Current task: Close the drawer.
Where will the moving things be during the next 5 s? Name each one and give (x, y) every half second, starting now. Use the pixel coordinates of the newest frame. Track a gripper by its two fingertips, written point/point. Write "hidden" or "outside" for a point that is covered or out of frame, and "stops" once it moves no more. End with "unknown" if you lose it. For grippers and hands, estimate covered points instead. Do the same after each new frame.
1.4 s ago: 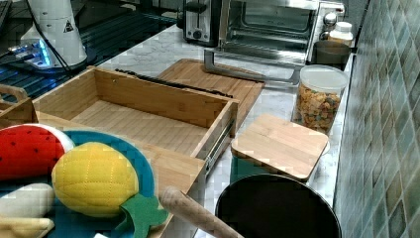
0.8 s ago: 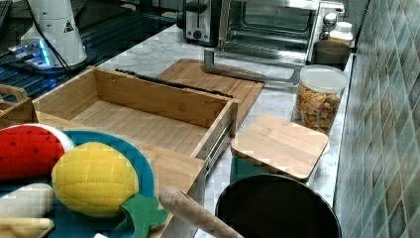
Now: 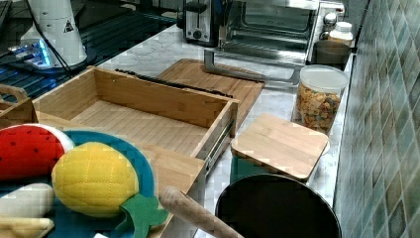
wooden drawer with black handle: (134, 118) (134, 118) (134, 118) (132, 120) (124, 126) (115, 135) (98, 155) (81, 174) (77, 178) stops
robot gripper: outside outside outside (190, 87)/(194, 88) (179, 93)/(183, 94) (167, 101)/(172, 102) (152, 119)/(157, 120) (136, 136)/(141, 138) (133, 140)/(138, 141) stops

